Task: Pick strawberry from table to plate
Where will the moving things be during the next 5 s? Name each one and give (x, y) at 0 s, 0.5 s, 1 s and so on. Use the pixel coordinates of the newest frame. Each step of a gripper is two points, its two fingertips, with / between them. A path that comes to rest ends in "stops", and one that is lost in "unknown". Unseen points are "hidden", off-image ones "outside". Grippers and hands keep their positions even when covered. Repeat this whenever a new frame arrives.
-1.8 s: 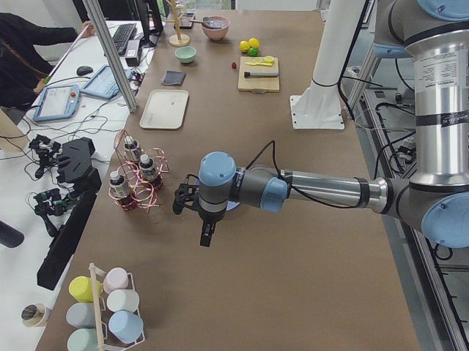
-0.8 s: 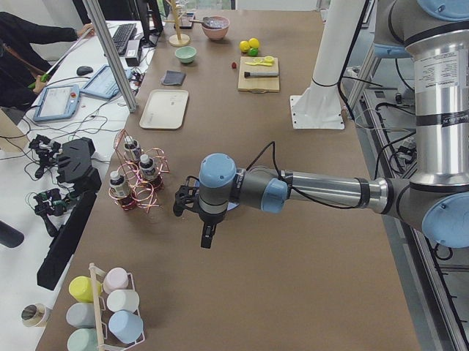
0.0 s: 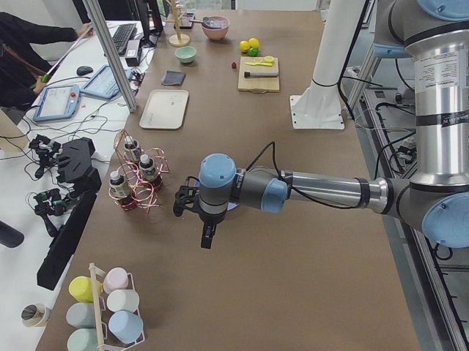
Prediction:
left gripper: (205, 249)/(207, 245) (205, 248)/(207, 245) (205, 248)/(207, 244) (205, 248)/(207, 244) (205, 247)/(207, 244) (198, 242)/(200, 238) (196, 235)/(197, 231) (198, 227)/(200, 223) (205, 223)/(206, 219) (214, 222)/(214, 217) (215, 221)/(215, 215)
right gripper: outside outside outside outside outside outside outside (215, 12)/(218, 12) (216, 17)/(218, 17) (216, 25)/(218, 25) (217, 29)/(219, 29)

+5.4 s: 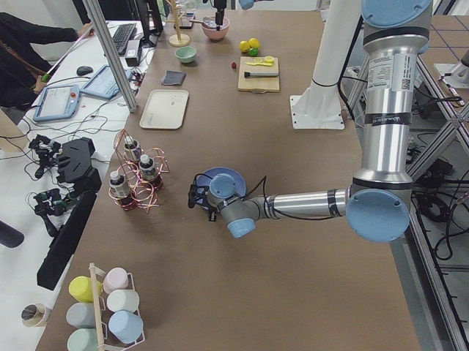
blue plate: (221, 187) (216, 168) (211, 149) (212, 131) (216, 115) (223, 111) (229, 108) (235, 105) (235, 105) (236, 107) (236, 109)
left gripper: (212, 219)/(213, 214) (206, 199)/(207, 194) (200, 178)/(201, 174) (210, 156)/(210, 152) (222, 137)/(222, 133) (229, 131)/(229, 127) (236, 125)/(236, 121) (243, 119)/(243, 116) (242, 119)/(242, 116) (237, 122)/(237, 119) (231, 126)/(232, 122)
right gripper: (217, 30)/(219, 30) (217, 31)/(219, 31) (217, 32)/(219, 32) (220, 42)/(222, 42) (223, 53)/(225, 53) (226, 58)/(229, 57) (229, 63)/(232, 62) (232, 67)/(234, 67) (232, 67)/(234, 67) (228, 65)/(231, 64) (225, 63)/(228, 62)

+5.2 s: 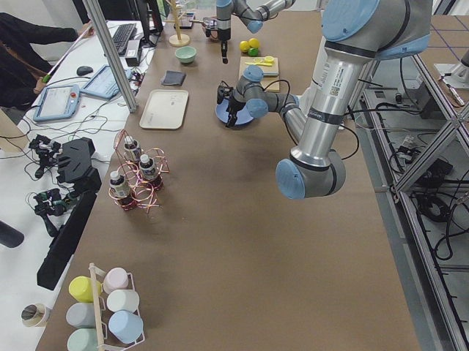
red strawberry: (225, 61) (229, 75) (233, 90) (235, 100) (236, 106) (237, 109) stops
left gripper: (229, 127)/(230, 124) (214, 138)/(216, 135) (200, 149)/(201, 146) (193, 166)/(194, 163) (189, 179)/(191, 176) (189, 183)/(190, 179) (188, 187)/(189, 183) (184, 208)/(184, 204) (180, 230)/(179, 226) (182, 243)/(180, 239) (186, 250)/(183, 247)
right gripper: (224, 61)/(226, 61) (228, 76)/(230, 76) (231, 91)/(234, 91) (234, 102)/(236, 101) (233, 104)/(236, 104) (231, 99)/(233, 98) (228, 93)/(230, 92) (226, 59)/(229, 58) (225, 23)/(227, 23) outside outside

